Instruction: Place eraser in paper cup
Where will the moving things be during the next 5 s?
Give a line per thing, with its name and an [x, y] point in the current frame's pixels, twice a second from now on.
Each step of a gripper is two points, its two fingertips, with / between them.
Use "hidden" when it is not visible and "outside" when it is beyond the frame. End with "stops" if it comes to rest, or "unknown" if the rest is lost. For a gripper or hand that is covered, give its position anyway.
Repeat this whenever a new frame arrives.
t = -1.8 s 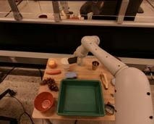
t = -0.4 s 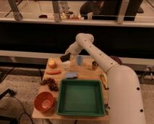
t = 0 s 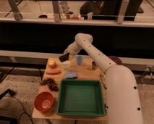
robot's right gripper: [65, 56]/[65, 55] [64, 56]/[63, 55] [63, 56]/[62, 55] [63, 56]/[62, 56] [63, 57]/[63, 56] [64, 56]/[64, 55] [65, 56]/[64, 55] [66, 57]/[65, 55] [67, 58]/[66, 56] [69, 59]/[65, 55] [69, 60]/[66, 55]

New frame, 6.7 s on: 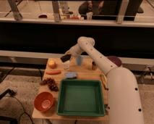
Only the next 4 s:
robot's right gripper: [67, 57]/[67, 56] [66, 57]/[65, 56] [65, 57]/[65, 56] [66, 58]/[65, 57] [66, 58]/[65, 58] [66, 58]/[65, 57] [66, 58]/[65, 57] [67, 60]/[63, 56] [70, 62]/[59, 53]

